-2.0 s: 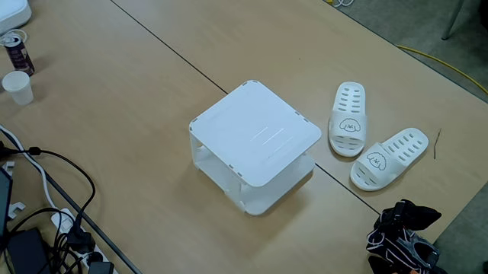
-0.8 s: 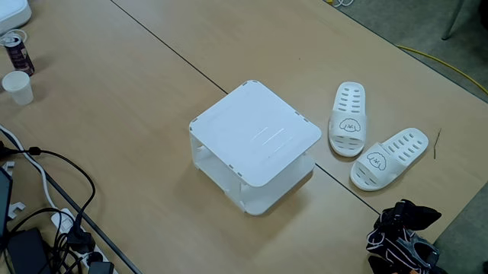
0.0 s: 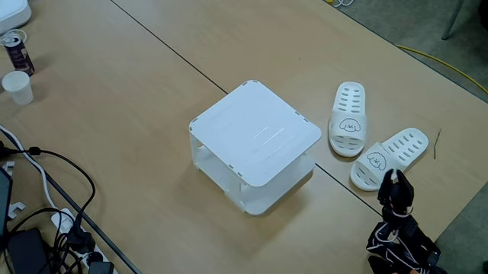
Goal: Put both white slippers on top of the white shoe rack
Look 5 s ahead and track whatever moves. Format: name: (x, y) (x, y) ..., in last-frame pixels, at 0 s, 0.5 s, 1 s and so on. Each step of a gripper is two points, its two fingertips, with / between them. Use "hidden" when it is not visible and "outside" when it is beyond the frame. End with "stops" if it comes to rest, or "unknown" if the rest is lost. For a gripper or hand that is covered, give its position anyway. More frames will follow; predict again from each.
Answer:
white slipper with dog print: (348, 119) (348, 119) (348, 119) (348, 119) (348, 119) (348, 119) (348, 119) (348, 108) (348, 91) (340, 81) (304, 100)
gripper: (396, 169)/(395, 168) (374, 120)/(373, 120) (399, 81)/(398, 81) (367, 118)/(363, 124) (342, 136)/(340, 143) (346, 134)/(343, 141) (348, 126)/(345, 133) (353, 125)/(353, 126) (363, 103)/(363, 104) (339, 83)/(339, 84) (281, 109)/(280, 110)

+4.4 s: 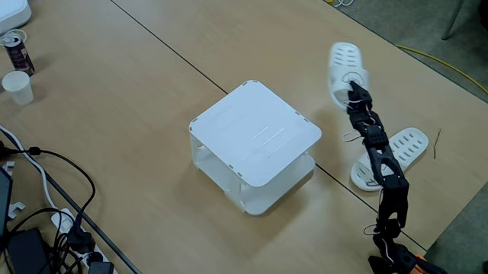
white slipper with dog print: (348, 77) (311, 96) (274, 116) (238, 135) (239, 137) stops
white slipper with dog print: (389, 159) (389, 159) (389, 159) (389, 159) (389, 159) (389, 159) (389, 159) (389, 159) (389, 159) (397, 156) (407, 151)
gripper: (350, 83)/(349, 84) (290, 102)/(289, 103) (262, 128)/(262, 129) (258, 139)/(258, 140) (258, 143)/(258, 144) (259, 142)/(258, 151) (285, 136)/(284, 145) (349, 121)/(346, 130) (352, 143)/(349, 152) (372, 148)/(368, 157) (394, 153)/(389, 161)

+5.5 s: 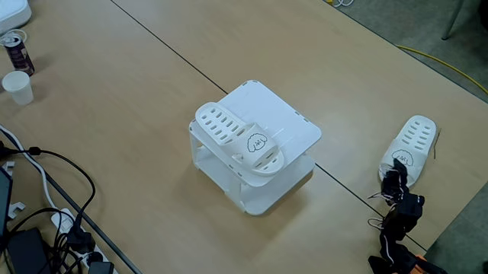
white slipper with dog print: (408, 151) (408, 151) (406, 144) (397, 129) (361, 88) (310, 76) (274, 94) (272, 103) (270, 113) stops
gripper: (396, 160)/(391, 168) (406, 158)/(400, 165) (406, 153)/(402, 159) (401, 127)/(400, 128) (365, 92)/(364, 93) (322, 85)/(321, 86) (292, 100)/(292, 101) (283, 113)/(283, 114) (285, 117)/(285, 118) (287, 119)/(286, 124) (295, 113)/(293, 120)

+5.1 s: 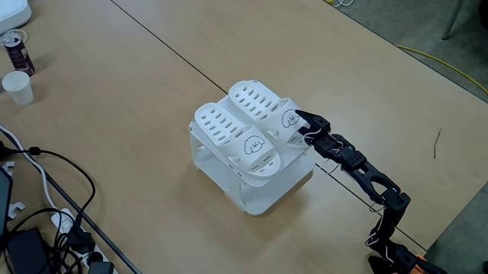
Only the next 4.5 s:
gripper: (296, 112)/(294, 119) (295, 112)/(293, 120) (289, 117)/(288, 125) (297, 121)/(295, 128) (324, 121)/(323, 123) (349, 143)/(349, 143) (405, 179)/(404, 178) (434, 214)/(434, 214) stops

